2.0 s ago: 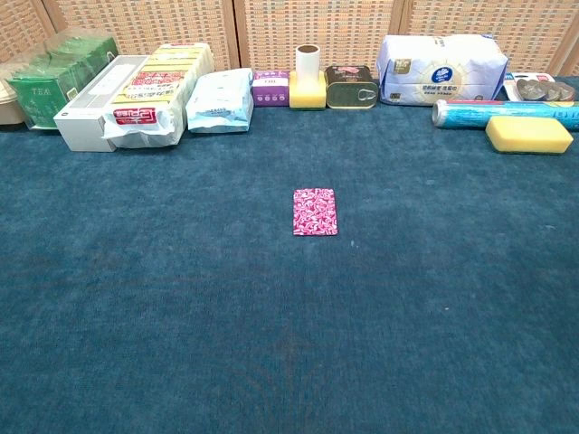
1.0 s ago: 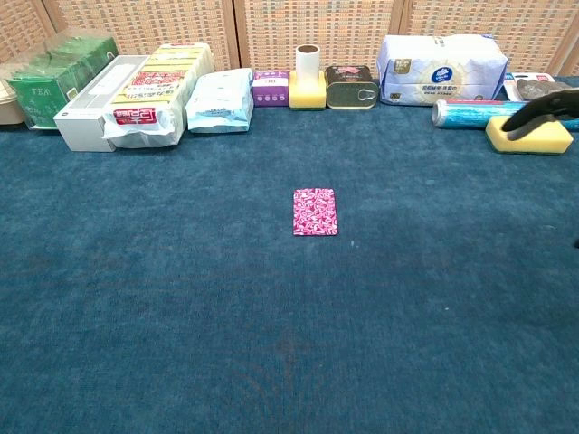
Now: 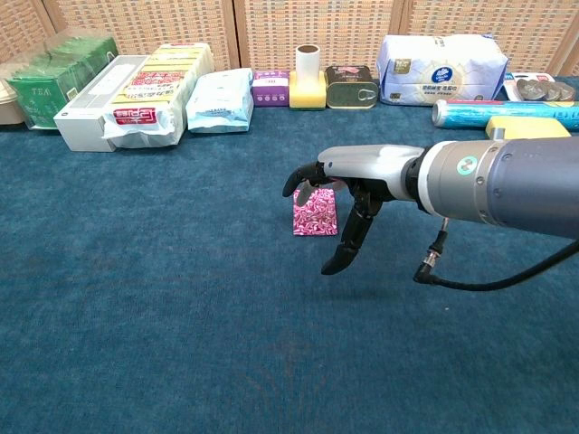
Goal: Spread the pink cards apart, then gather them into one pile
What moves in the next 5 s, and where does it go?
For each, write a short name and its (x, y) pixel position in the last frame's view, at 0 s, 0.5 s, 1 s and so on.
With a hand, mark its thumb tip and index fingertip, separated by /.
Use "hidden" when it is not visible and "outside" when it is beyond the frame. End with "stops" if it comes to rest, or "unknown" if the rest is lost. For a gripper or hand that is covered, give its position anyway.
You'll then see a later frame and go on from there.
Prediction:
pink patterned card: (315, 212) (315, 212) (339, 206) (354, 201) (356, 200) (358, 201) (395, 196) (399, 195) stops
pink patterned card: hidden hidden (329, 209) (329, 209) (329, 209) (329, 209) (329, 209) (329, 209) (329, 209) (333, 212) (370, 227)
five-fingered robot hand: (324, 272)/(285, 194) (330, 283)/(294, 209) (355, 278)/(321, 207) (397, 258)/(367, 193) (386, 240)/(356, 176) (371, 266)/(339, 200) (411, 266)/(375, 201) (399, 255)/(360, 186) (346, 265)/(315, 199) (344, 283)/(311, 216) (396, 307)/(351, 236)

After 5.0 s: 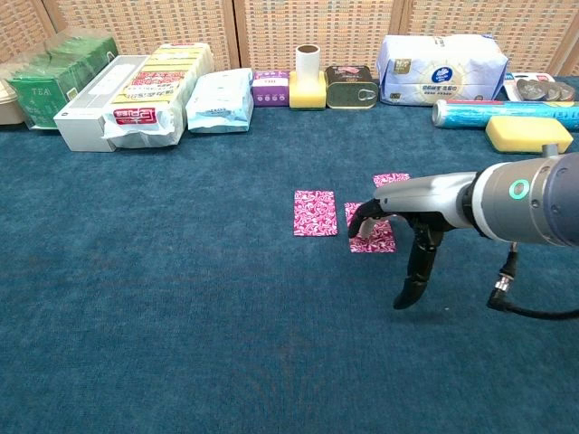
pink patterned card: (370, 227) (431, 236) (470, 250) (474, 256) (474, 256) (474, 256) (474, 256) (474, 256) (474, 256) (474, 256) (479, 259)
five-fingered robot hand: (396, 307)/(351, 236) (466, 316)/(412, 244) (520, 338)/(451, 261) (502, 314)/(431, 244) (518, 261)/(439, 205) (531, 256)/(442, 215) (520, 273)/(423, 239) (523, 274)/(428, 248) (526, 275)/(436, 252) (521, 275)/(445, 255) (512, 276)/(453, 259)

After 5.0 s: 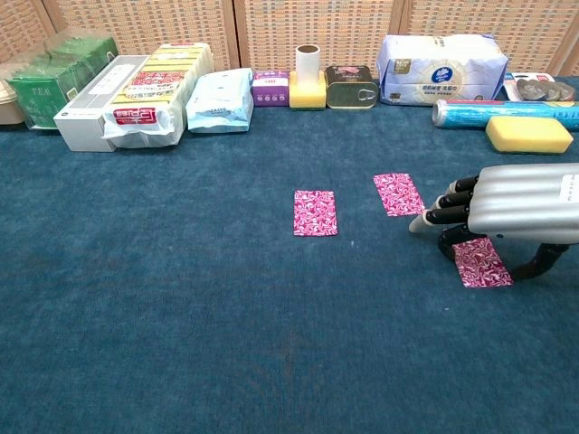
pink patterned card: (479, 259) (478, 260) (467, 229) (440, 209) (413, 196) (403, 191) stops
five-fingered robot hand: (512, 276)/(453, 259) (507, 274)/(453, 258) (496, 244)/(444, 224) (468, 222)/(419, 204) (440, 207)/(394, 193) (429, 199)/(385, 189) (429, 198)/(384, 189) (428, 200)/(378, 190) (429, 200)/(370, 189) (408, 208)/(333, 182) (373, 218)/(296, 196)

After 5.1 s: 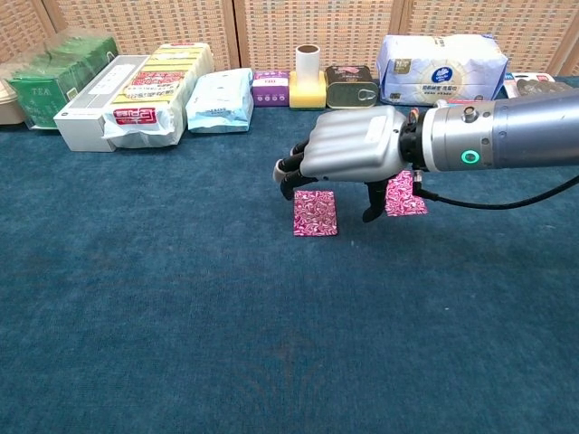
pink patterned card: (315, 212) (315, 212) (315, 212) (315, 212) (315, 212) (316, 213) (318, 213) (332, 218) (348, 210) (374, 194) (396, 189)
five-fingered robot hand: (365, 220)/(289, 199) (357, 224)/(284, 208) (365, 222)/(291, 205) (362, 222)/(289, 206) (358, 225)/(287, 210) (358, 226)/(292, 213) (356, 228)/(295, 215) (358, 231)/(311, 220) (374, 223)/(327, 208) (400, 207)/(353, 192) (423, 201)/(377, 185)

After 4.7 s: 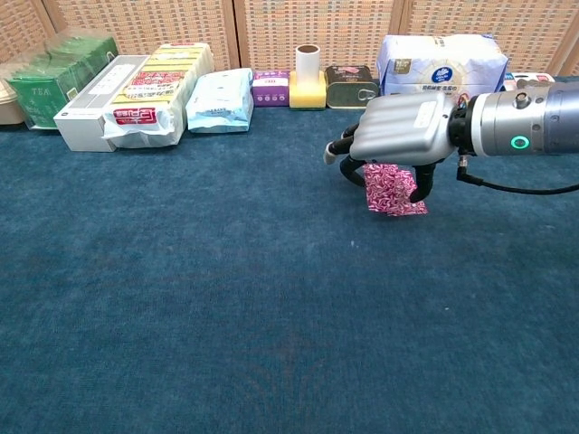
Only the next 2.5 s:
pink patterned card: (387, 187) (402, 190) stops
five-fingered robot hand: (413, 200)/(365, 184) (430, 203)/(385, 185) (427, 209)/(383, 194) (422, 203)/(380, 190) (421, 194)/(361, 175) (420, 186)/(346, 163)

